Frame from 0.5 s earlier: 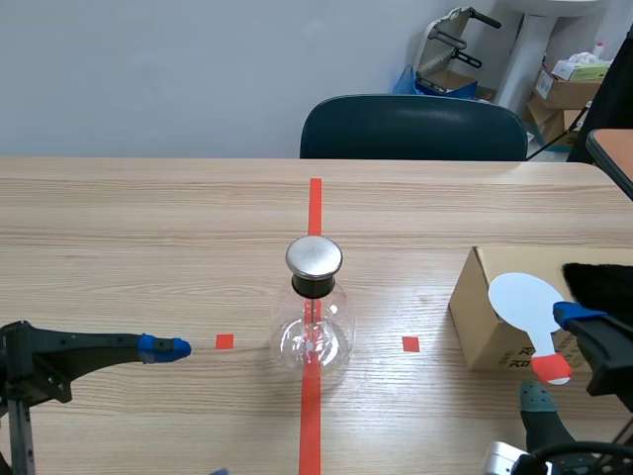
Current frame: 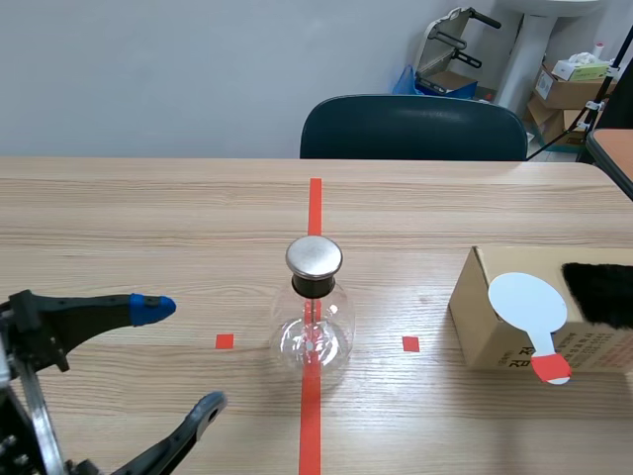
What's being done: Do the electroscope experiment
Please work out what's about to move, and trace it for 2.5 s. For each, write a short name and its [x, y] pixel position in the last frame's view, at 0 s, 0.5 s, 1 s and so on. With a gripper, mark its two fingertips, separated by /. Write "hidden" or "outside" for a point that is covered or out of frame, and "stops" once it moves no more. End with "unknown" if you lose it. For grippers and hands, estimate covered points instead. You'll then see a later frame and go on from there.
robot's left gripper: [175, 312]/[218, 384] [114, 247]/[167, 286] [35, 248]/[93, 273] outside/[33, 304] outside/[30, 347] outside/[31, 350]
robot's right gripper: outside [627, 317]/outside [526, 206]/outside [429, 196]/[554, 125] [421, 220]/[538, 151] [420, 216]/[539, 145]

